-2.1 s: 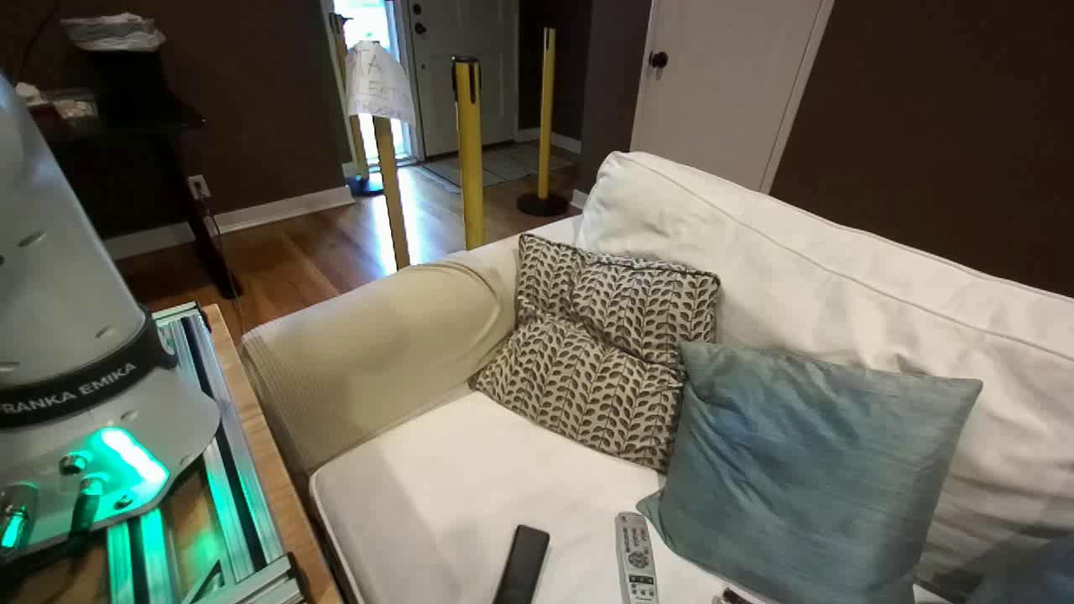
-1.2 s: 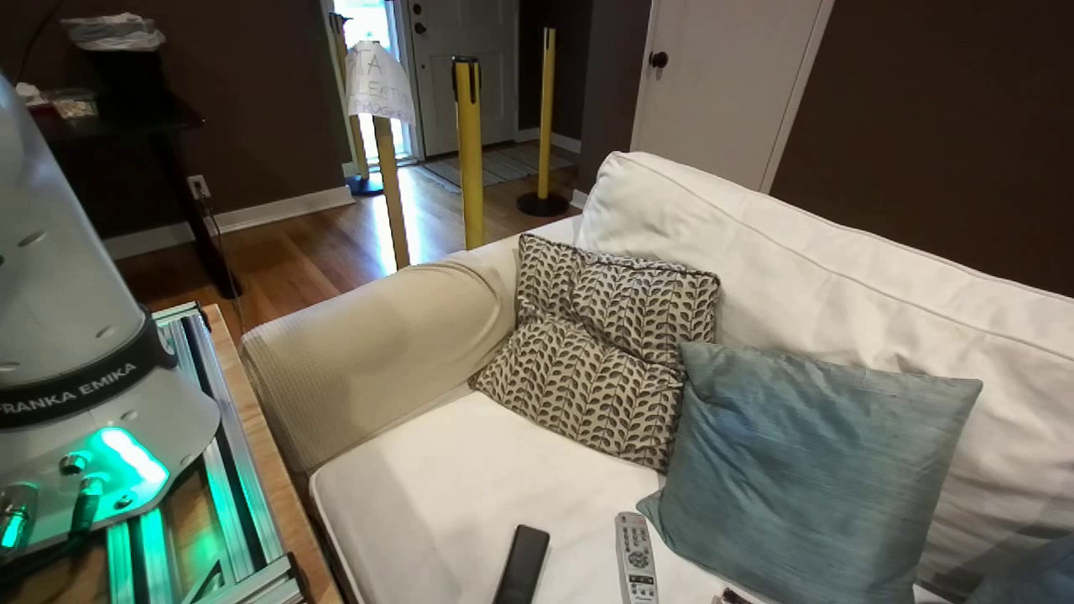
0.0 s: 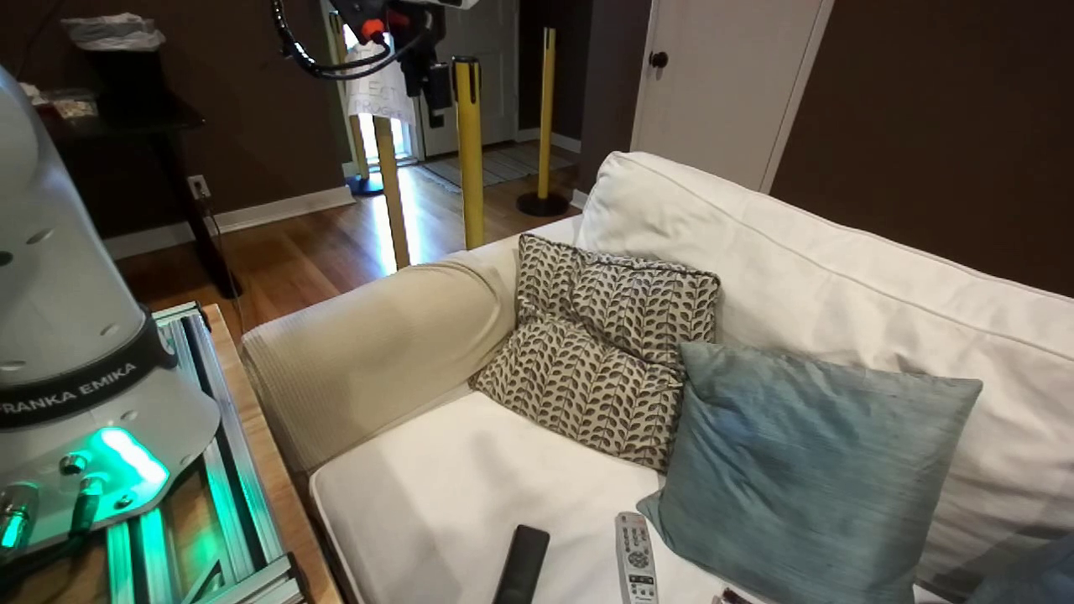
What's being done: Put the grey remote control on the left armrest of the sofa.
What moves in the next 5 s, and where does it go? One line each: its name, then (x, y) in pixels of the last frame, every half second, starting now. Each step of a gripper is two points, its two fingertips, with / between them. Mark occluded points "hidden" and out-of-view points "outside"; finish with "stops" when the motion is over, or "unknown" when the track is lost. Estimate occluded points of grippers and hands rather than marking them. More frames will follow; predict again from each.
gripper: (438, 126)/(415, 97) (439, 124)/(417, 96) (459, 213)/(450, 181) (482, 286)/(463, 248) (509, 322)/(485, 281) (511, 324)/(486, 282) (565, 407)/(531, 361) (612, 495)/(569, 445) (635, 528)/(587, 482) (638, 530)/(589, 485) (650, 536)/(597, 493)

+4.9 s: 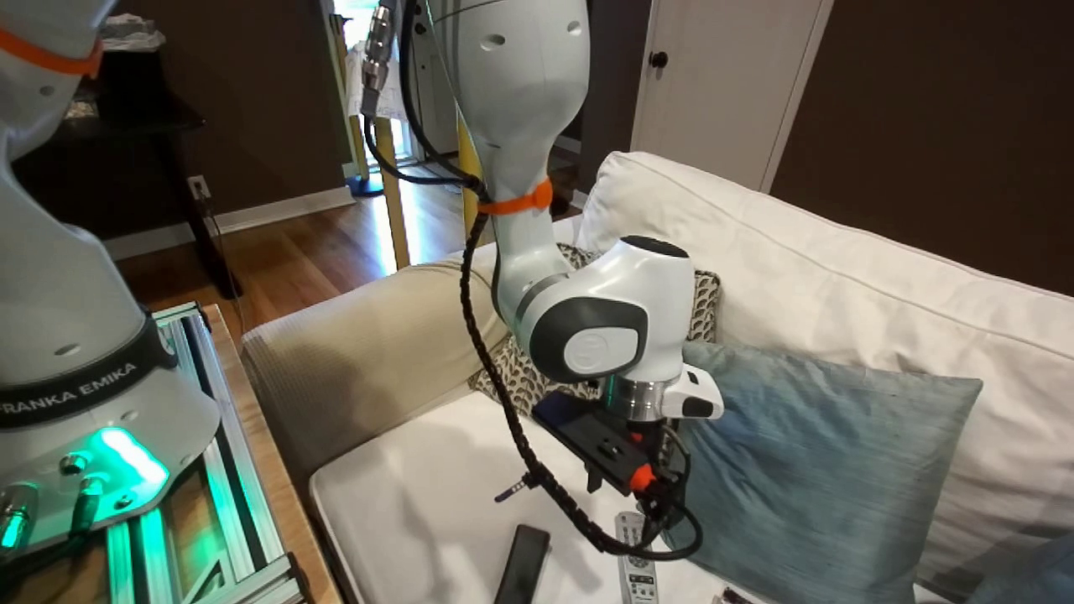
grey remote control: (638, 567) (638, 567) (638, 567) (638, 567) (636, 567) (635, 567) (636, 563) (628, 519) (607, 440) (570, 371) (540, 315)
gripper: (646, 534)/(595, 490) (662, 546)/(603, 513) (666, 557)/(607, 529) (677, 559)/(619, 535) (672, 558)/(615, 537) (661, 566)/(619, 551) (655, 562)/(622, 551) (654, 515)/(622, 507) (627, 431)/(597, 429) (585, 365)/(557, 367) (554, 312)/(528, 319)

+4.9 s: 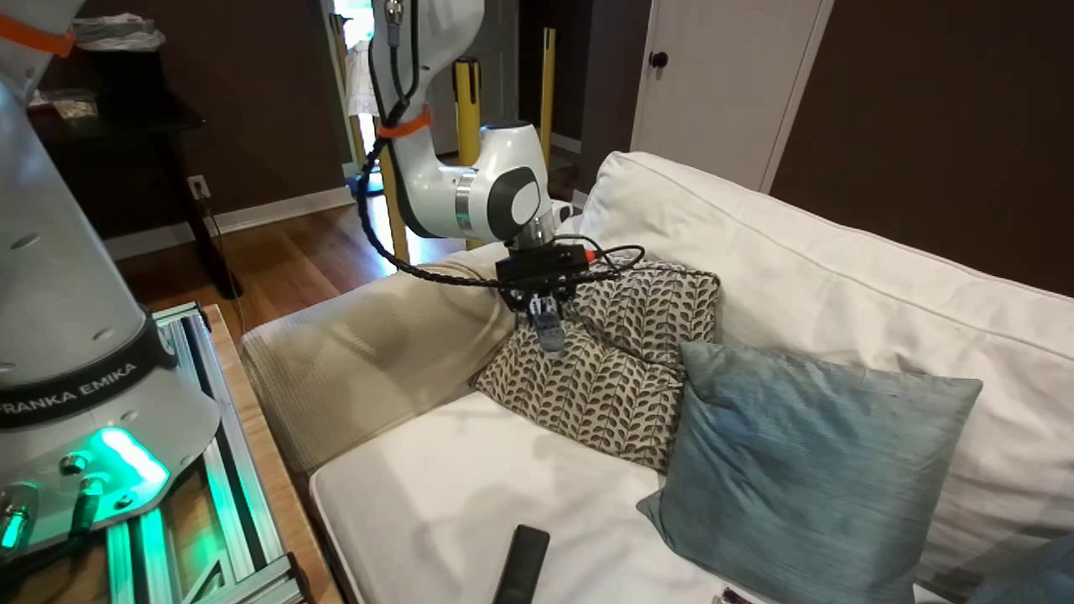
grey remote control: (544, 319) (513, 294) (485, 275) (488, 275) (484, 268) (466, 256) (456, 255) (449, 255) stops
gripper: (559, 317)/(533, 323) (523, 292)/(500, 300) (493, 272)/(472, 281) (495, 273)/(474, 282) (493, 264)/(471, 274) (475, 250)/(454, 258) (463, 251)/(441, 258) (458, 254)/(437, 260) (455, 252)/(435, 259) (453, 254)/(433, 261) (463, 247)/(428, 258)

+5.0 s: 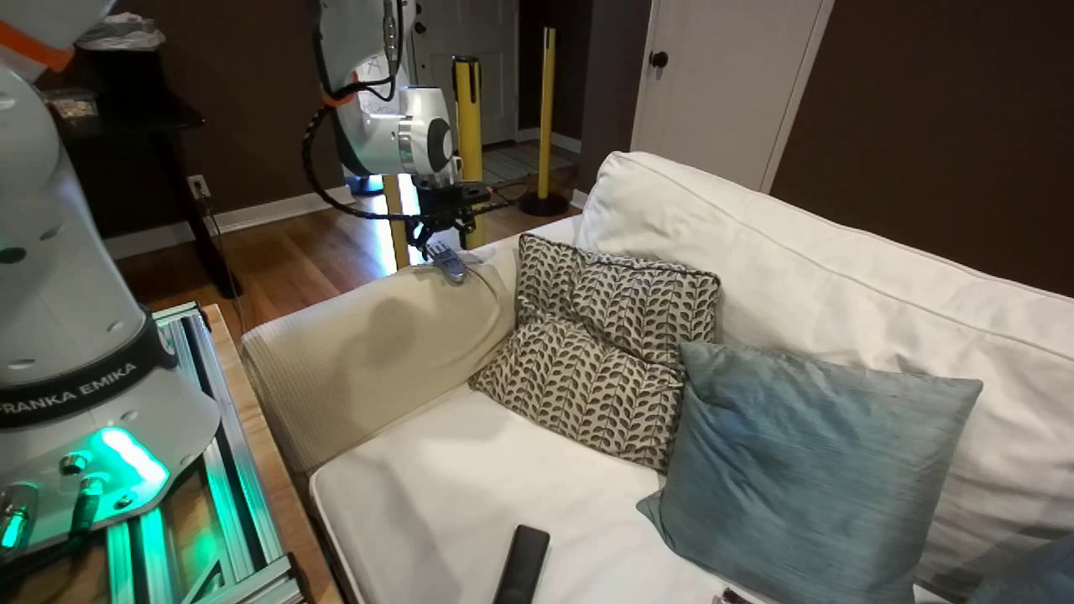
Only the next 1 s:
gripper: (463, 247)/(428, 258) (475, 239)/(438, 249) (490, 219)/(448, 222)

